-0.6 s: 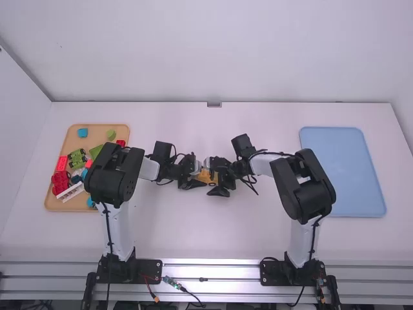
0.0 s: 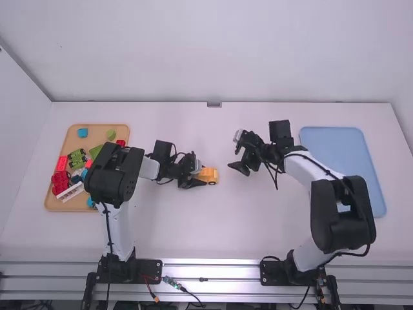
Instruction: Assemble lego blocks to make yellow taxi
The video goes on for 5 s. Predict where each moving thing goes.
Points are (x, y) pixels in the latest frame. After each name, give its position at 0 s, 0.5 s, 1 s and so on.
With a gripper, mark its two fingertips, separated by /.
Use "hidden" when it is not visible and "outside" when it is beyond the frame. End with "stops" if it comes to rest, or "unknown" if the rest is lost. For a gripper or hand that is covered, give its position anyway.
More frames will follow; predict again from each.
yellow lego taxi: (206, 176) (206, 175) (206, 175) (206, 174) (205, 174) (205, 174) (229, 152) (297, 142) (317, 152) (323, 166) (327, 174)
robot's left gripper: (205, 169)/(206, 182) (202, 164)/(204, 186) (187, 152)/(193, 175) (169, 145)/(177, 168) (169, 145)/(177, 168) (169, 145)/(177, 168) (169, 145)/(177, 168) (169, 142)/(177, 165) (169, 141)/(179, 163) (173, 142)/(183, 164) (170, 138)/(182, 159)
robot's right gripper: (228, 165)/(236, 142) (231, 173)/(241, 152) (219, 181)/(224, 157) (205, 186)/(204, 164) (199, 185)/(200, 166) (197, 182)/(198, 170) (218, 164)/(223, 152) (288, 143)/(301, 138) (321, 158)/(336, 156) (318, 168)/(332, 169) (315, 165)/(338, 170)

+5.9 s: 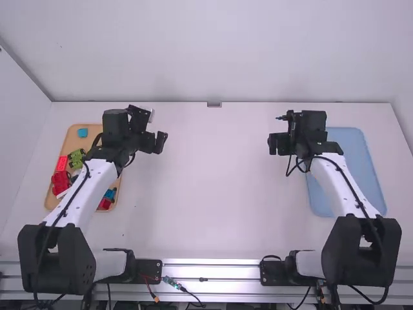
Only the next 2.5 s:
robot's left gripper: (142, 127)/(167, 135) (132, 130)/(153, 132) (130, 156)/(143, 157) (137, 182)/(140, 182) (138, 185)/(138, 185) (134, 179)/(134, 179)
robot's right gripper: (269, 140)/(295, 138) (281, 134)/(304, 134) (289, 147)/(303, 147) (291, 175)/(294, 175) (290, 188)/(290, 188) (294, 181)/(294, 181)

